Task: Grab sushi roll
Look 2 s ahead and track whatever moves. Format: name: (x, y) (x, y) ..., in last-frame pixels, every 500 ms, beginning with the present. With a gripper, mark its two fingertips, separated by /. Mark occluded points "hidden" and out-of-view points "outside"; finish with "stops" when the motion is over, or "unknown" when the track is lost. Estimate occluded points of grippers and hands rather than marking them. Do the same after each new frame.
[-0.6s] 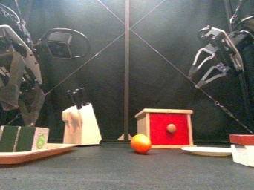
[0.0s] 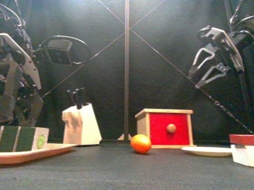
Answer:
green toy sushi roll: (21, 140) (21, 140) (21, 140) (25, 141) (26, 126)
left gripper: (2, 125)/(27, 134) (2, 134)/(28, 138) (2, 144)/(28, 141) (9, 148)/(26, 144) (13, 130)/(28, 128)

